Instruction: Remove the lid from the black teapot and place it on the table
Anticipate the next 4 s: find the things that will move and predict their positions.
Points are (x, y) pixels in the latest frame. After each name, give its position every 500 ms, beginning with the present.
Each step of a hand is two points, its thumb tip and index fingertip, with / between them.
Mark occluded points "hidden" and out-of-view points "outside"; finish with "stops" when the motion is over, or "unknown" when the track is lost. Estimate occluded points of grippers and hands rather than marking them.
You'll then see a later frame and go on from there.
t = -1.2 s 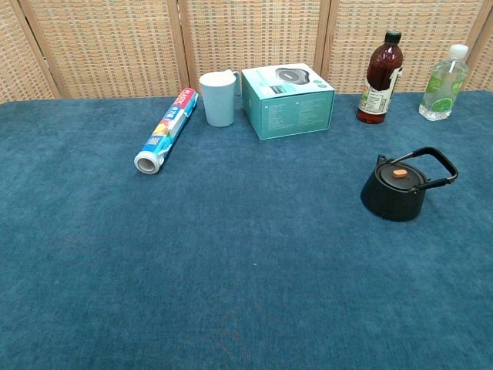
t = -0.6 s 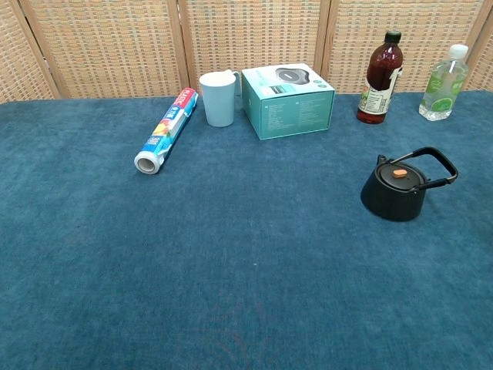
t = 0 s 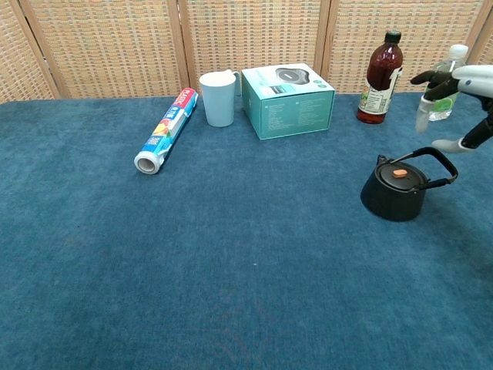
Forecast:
black teapot lid with orange knob: (400, 177) (400, 177) (400, 177) (400, 177) (400, 177) (398, 173) (375, 182) (357, 224) (354, 235)
white and black robot hand: (433, 144)/(420, 129) (414, 162)/(402, 149) (404, 175)/(394, 164) (400, 177)/(391, 167) (399, 178)/(392, 171) (398, 172)/(391, 166) (377, 181)/(368, 174) (371, 231)/(341, 200) (457, 204)/(412, 125)

